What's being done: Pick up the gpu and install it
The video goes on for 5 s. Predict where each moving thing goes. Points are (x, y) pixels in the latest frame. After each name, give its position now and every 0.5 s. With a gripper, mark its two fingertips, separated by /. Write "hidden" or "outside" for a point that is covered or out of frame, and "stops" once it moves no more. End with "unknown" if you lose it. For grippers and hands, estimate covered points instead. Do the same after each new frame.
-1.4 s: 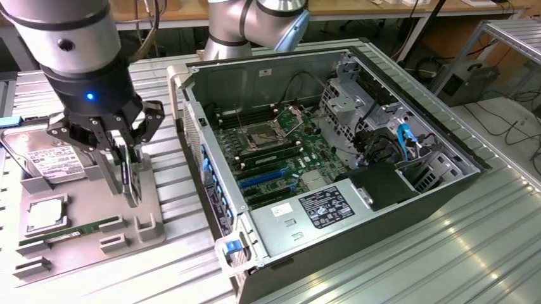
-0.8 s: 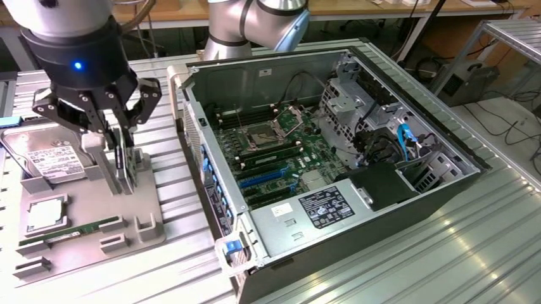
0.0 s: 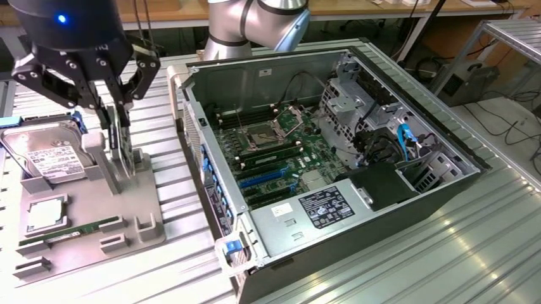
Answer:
graphics card: (120, 139) (123, 124) (129, 105) (156, 88) (180, 83) (205, 81) (224, 82) (248, 85) (271, 89) (287, 93) (300, 96)
gripper: (125, 123)/(111, 126) (127, 110)/(112, 112) (137, 94)/(121, 96) (168, 75)/(152, 76) (187, 69)/(172, 71) (206, 66)/(192, 68) (226, 66)/(212, 67) (250, 71)/(237, 72) (272, 77)/(261, 78) (289, 81)/(279, 82) (305, 85)/(294, 86)

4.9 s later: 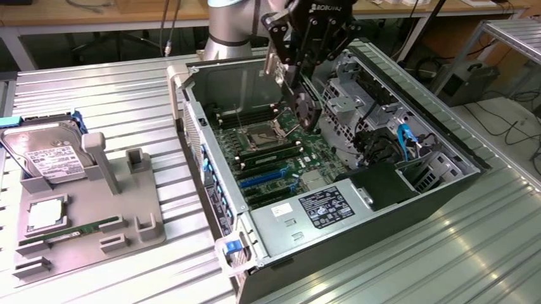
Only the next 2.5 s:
graphics card: (298, 95) (304, 97) (309, 99) stops
gripper: (303, 84)/(293, 85) (309, 88)/(299, 89) (315, 89)/(305, 91) stops

